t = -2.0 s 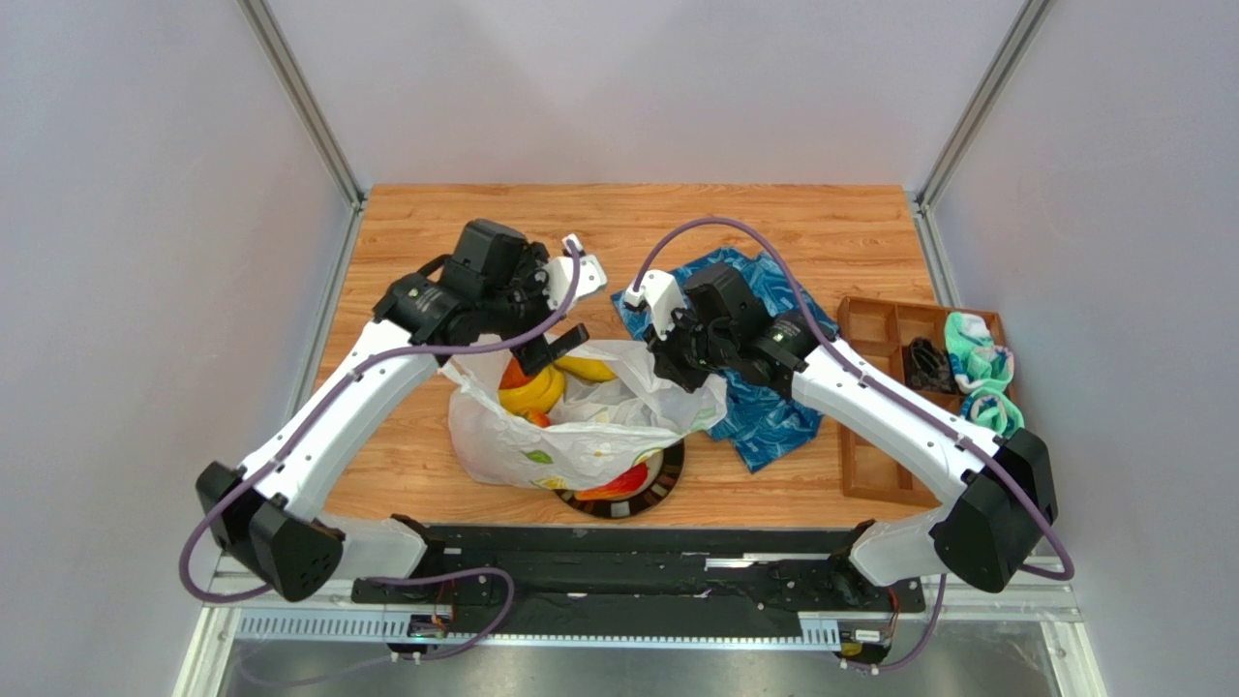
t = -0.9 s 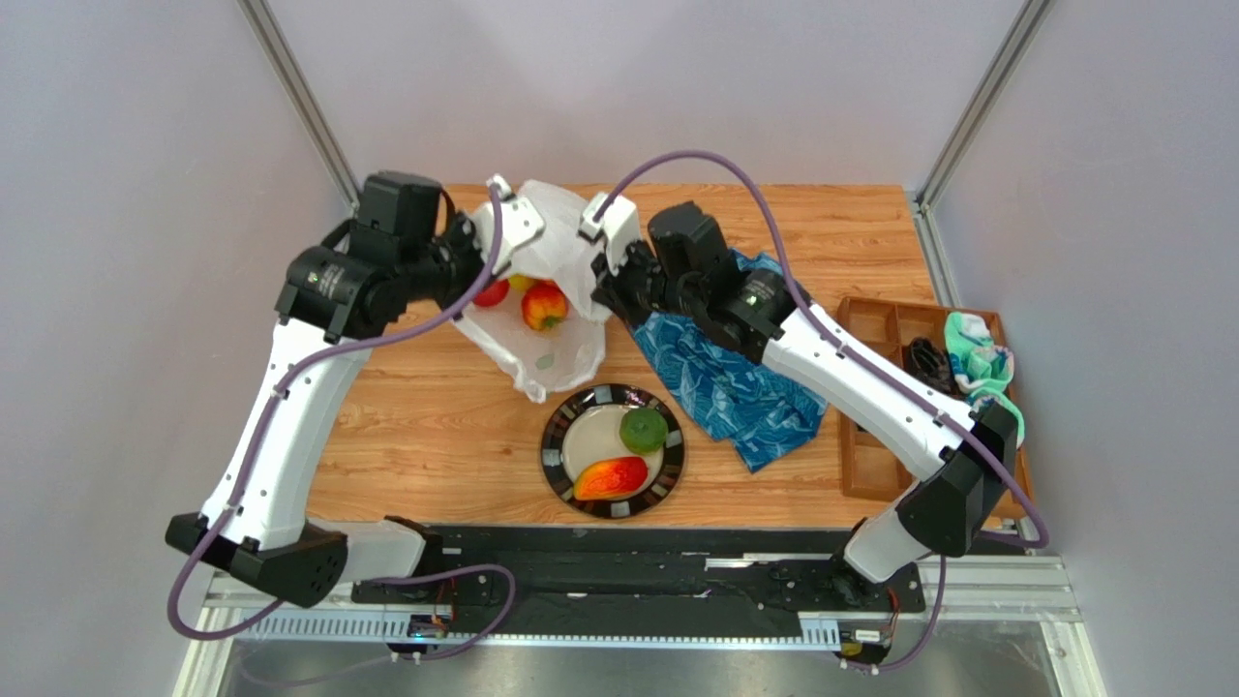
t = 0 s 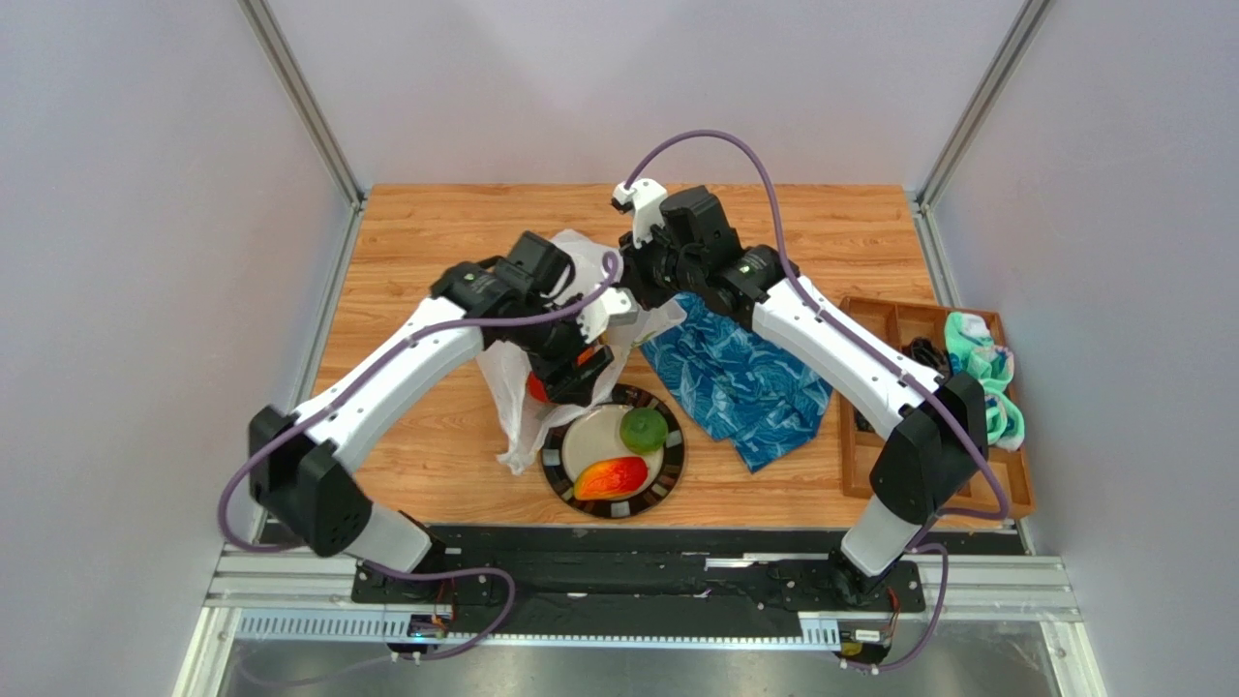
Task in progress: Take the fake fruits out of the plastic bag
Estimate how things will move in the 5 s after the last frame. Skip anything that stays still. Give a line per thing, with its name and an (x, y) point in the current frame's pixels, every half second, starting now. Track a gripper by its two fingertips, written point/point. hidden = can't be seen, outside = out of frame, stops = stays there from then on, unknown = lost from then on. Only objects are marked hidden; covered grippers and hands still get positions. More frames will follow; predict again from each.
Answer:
red tomato: (548, 383) (557, 381) (552, 379) (557, 353) (582, 434) (602, 428) (595, 386) (598, 406) (601, 431) stops
yellow banana bunch: hidden (542, 354) hidden (544, 341) (573, 327) hidden hidden (569, 323) (569, 323) (558, 330) (557, 333)
small orange pumpkin: (581, 352) (579, 356) (577, 354) (573, 344) (573, 334) hidden hidden (573, 327) (573, 327) (574, 334) (574, 338)
oblong yellow fruit: hidden hidden hidden (587, 325) (588, 318) hidden hidden (589, 298) (589, 298) hidden (591, 314)
robot's left gripper: (576, 368)/(590, 403) (549, 351)/(571, 390) (536, 363)/(559, 394) (537, 339)/(559, 368) (571, 423)/(578, 455) (594, 405)/(603, 437) (587, 385)/(598, 422) (584, 380)/(594, 411) (591, 405)/(606, 445) (556, 341)/(582, 383) (548, 312)/(575, 352)

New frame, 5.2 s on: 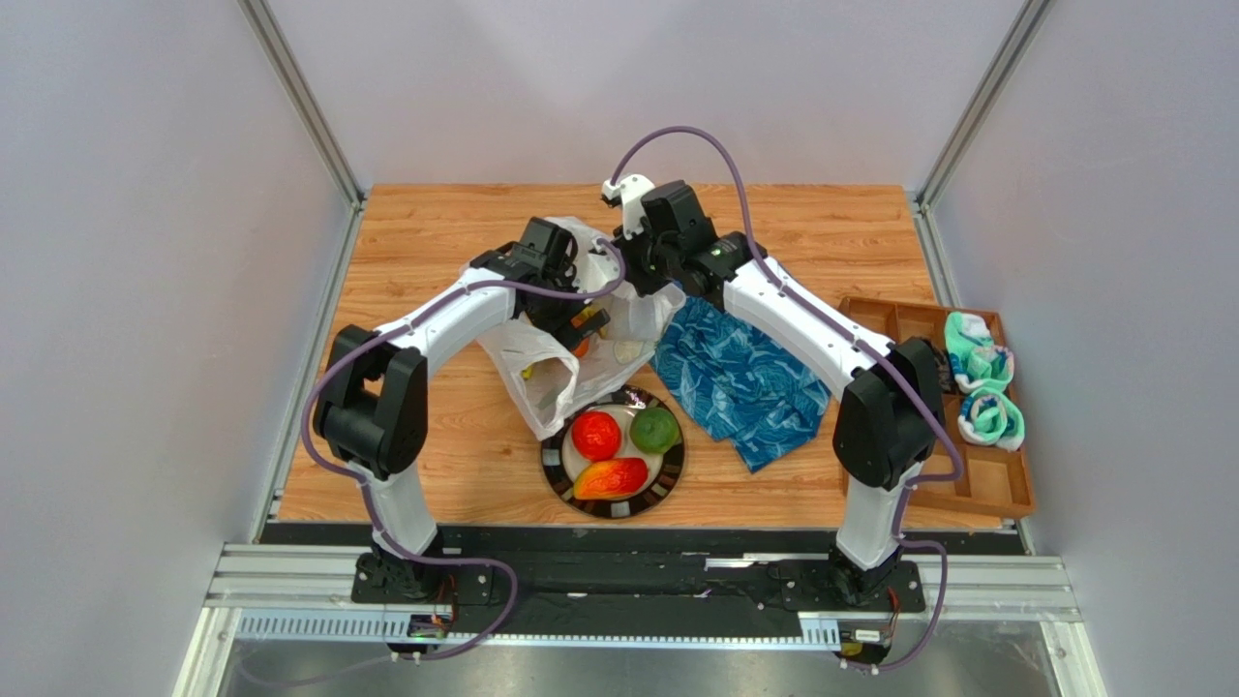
white plastic bag: (577, 325) (573, 316) (568, 316) (563, 317) (554, 312) (552, 317) (550, 310) (546, 302) (548, 307) stops
yellow banana bunch: (560, 333) (554, 320) (554, 318) (555, 321) (548, 301) (584, 400) (587, 385) (590, 376) (587, 390) (587, 403) (587, 405)
small orange pumpkin: (573, 339) (565, 335) (561, 339) (560, 347) (562, 338) hidden hidden hidden (555, 303) (558, 310) hidden
oblong yellow fruit: (591, 314) (575, 287) (575, 290) (575, 293) hidden (575, 292) (570, 289) hidden hidden hidden hidden
robot's left gripper: (551, 309)/(577, 348) (517, 283)/(551, 318) (508, 309)/(541, 340) (519, 329)/(529, 337) (502, 298)/(515, 306) (554, 390)/(559, 401) (554, 381)/(562, 392) (560, 373)/(570, 382) (558, 386)/(568, 395) (535, 397)/(565, 422) (560, 276)/(595, 311)
robot's right gripper: (624, 278)/(624, 278) (618, 282)/(618, 282) (615, 284)/(615, 284) (615, 284)/(615, 284) (615, 285)/(615, 285) (617, 283)/(617, 283) (615, 276)/(615, 276) (616, 277)/(616, 277) (616, 282)/(616, 282) (615, 279)/(615, 279) (602, 264)/(602, 264)

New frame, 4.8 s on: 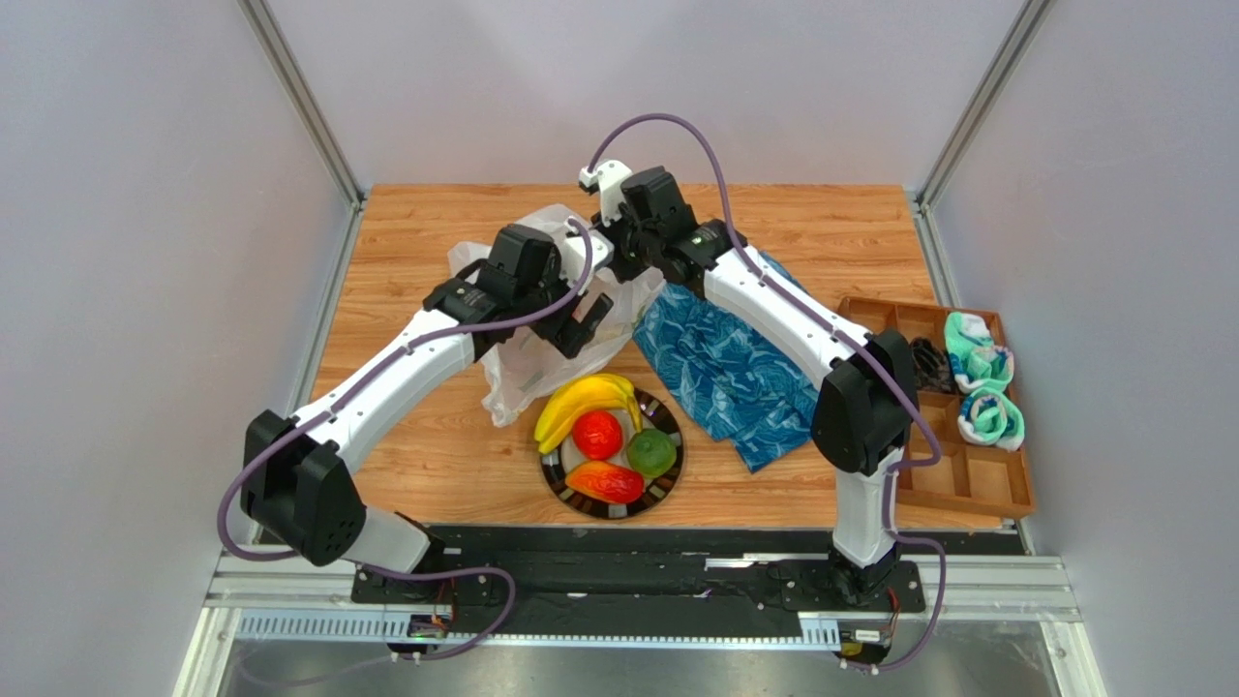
white plastic bag: (550, 310) (550, 318) (542, 312) (544, 306) (537, 306) (545, 305) (548, 304) (544, 309) (542, 304) (542, 292) (543, 274)
small orange pumpkin: hidden (553, 311) (557, 306) (559, 302) (545, 306) (569, 415) (575, 462) (566, 463) stops
robot's left gripper: (554, 301)/(593, 337) (536, 274)/(571, 306) (530, 294)/(562, 330) (529, 302)/(556, 330) (523, 295)/(548, 324) (562, 437)/(571, 472) (559, 451)/(568, 484) (582, 373)/(596, 422) (543, 329)/(563, 362) (494, 285)/(524, 321) (478, 270)/(512, 304)
robot's right gripper: (605, 262)/(605, 262) (586, 287)/(586, 287) (583, 285)/(583, 285) (590, 280)/(590, 280) (593, 267)/(593, 267) (606, 280)/(606, 280) (612, 287)/(612, 287) (612, 286)/(612, 286) (606, 268)/(606, 268) (604, 266)/(604, 266) (603, 283)/(603, 283)

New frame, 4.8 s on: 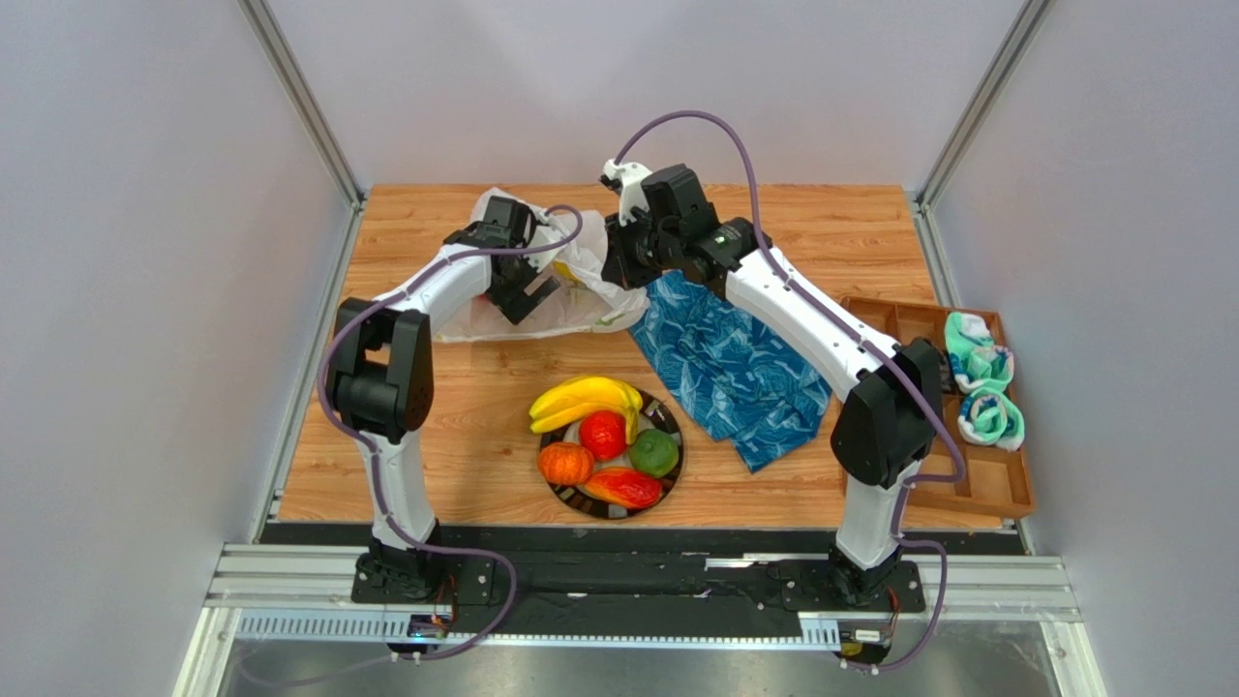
white plastic bag: (542, 277) (544, 267) (528, 295) (515, 307) (535, 289) (510, 309) (516, 316) (515, 310) (518, 304) (519, 310) (522, 297)
red apple: hidden hidden hidden hidden (498, 279) hidden hidden (449, 296) hidden (468, 281) (492, 315)
oblong yellow fruit: (563, 271) hidden hidden (532, 304) (547, 297) hidden hidden (534, 300) (537, 305) hidden hidden
robot's left gripper: (481, 280)/(515, 314) (464, 267)/(500, 299) (417, 326)/(466, 351) (428, 318)/(471, 346) (449, 284)/(484, 312) (464, 349)/(464, 349) (508, 333)/(511, 337) (448, 309)/(484, 338) (445, 258)/(482, 286) (462, 266)/(490, 287) (498, 284)/(518, 306)
robot's right gripper: (603, 277)/(603, 277) (601, 285)/(601, 285) (593, 296)/(593, 296) (593, 304)/(593, 304) (596, 313)/(596, 313) (598, 323)/(598, 323) (594, 321)/(594, 321) (594, 316)/(594, 316) (595, 332)/(595, 332) (594, 334)/(594, 334) (588, 316)/(588, 316)

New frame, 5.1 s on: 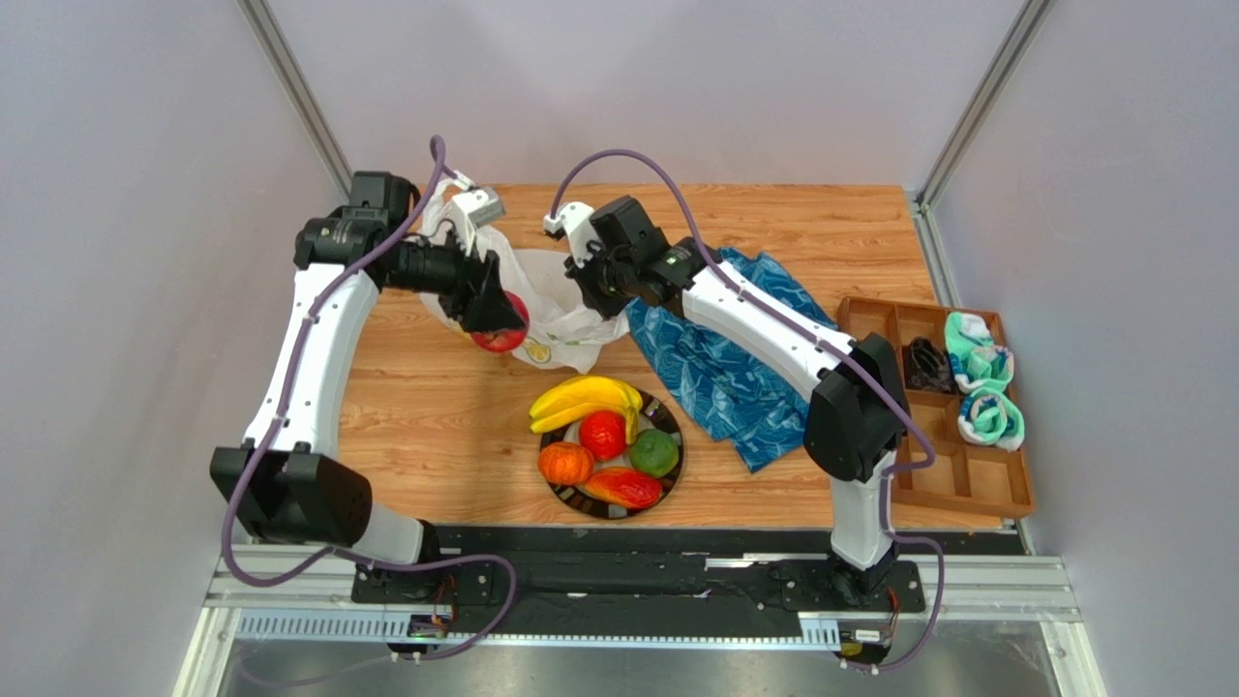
white plastic bag: (523, 294) (500, 269) (503, 288) (511, 293) (530, 305) (497, 323) (485, 358) (494, 349) (524, 312) (548, 302) (545, 314)
red apple: (498, 323) (568, 410) (567, 420) stops
oblong yellow fruit: hidden hidden hidden hidden hidden (517, 321) (508, 343) (505, 337) hidden (565, 302) hidden
robot's left gripper: (510, 302)/(528, 325) (583, 392)/(592, 424) (582, 383)/(600, 421) (559, 311)/(587, 352) (529, 317)/(553, 335) (427, 343)/(461, 357) (464, 367)/(488, 385) (465, 342)/(497, 375) (493, 307)/(525, 337) (480, 318)/(518, 342) (479, 343)/(519, 359)
robot's right gripper: (589, 302)/(589, 302) (607, 281)/(607, 281) (613, 293)/(613, 293) (618, 294)/(618, 294) (614, 294)/(614, 294) (584, 295)/(584, 295) (576, 311)/(576, 311) (572, 319)/(572, 319) (581, 334)/(581, 334) (633, 289)/(651, 262) (537, 335)/(538, 318)

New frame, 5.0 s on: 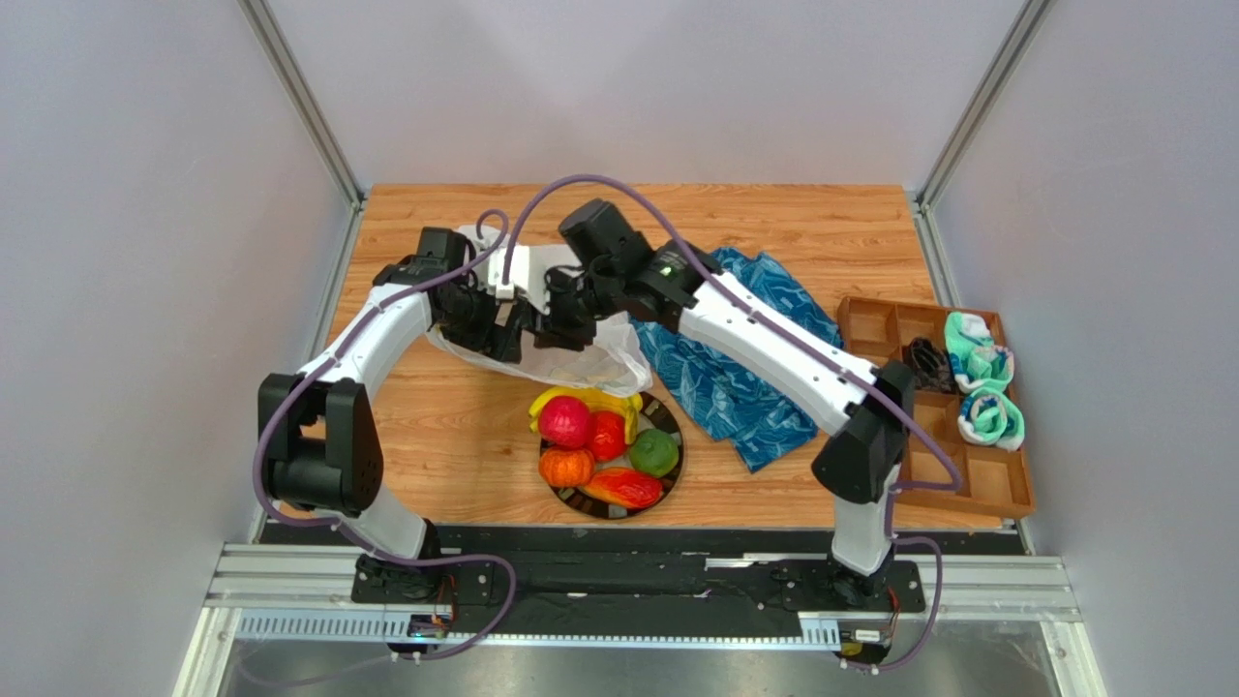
white plastic bag: (544, 316) (540, 308) (538, 304) (557, 307) (602, 314) (602, 314) (591, 309) (596, 313) (595, 314) (589, 312) (515, 259)
oblong yellow fruit: hidden hidden (572, 300) (584, 304) (618, 312) (612, 313) (603, 310) (606, 312) (606, 312) (606, 312) (509, 252)
robot's left gripper: (480, 344)/(519, 359) (493, 350)/(509, 354) (507, 363)/(507, 363) (512, 366)/(512, 366) (571, 378)/(571, 378) (575, 358)/(575, 358) (570, 370)/(570, 370) (552, 277)/(581, 305) (529, 236)/(548, 286) (517, 268)/(518, 269) (491, 200)/(491, 200)
robot's right gripper: (538, 343)/(539, 328) (577, 344)/(577, 340) (606, 303)/(607, 301) (633, 304)/(633, 303) (747, 333)/(748, 331) (651, 317)/(653, 289) (637, 318)/(629, 295) (654, 294)/(655, 265) (668, 289)/(680, 260) (667, 303)/(680, 276) (606, 294)/(615, 268)

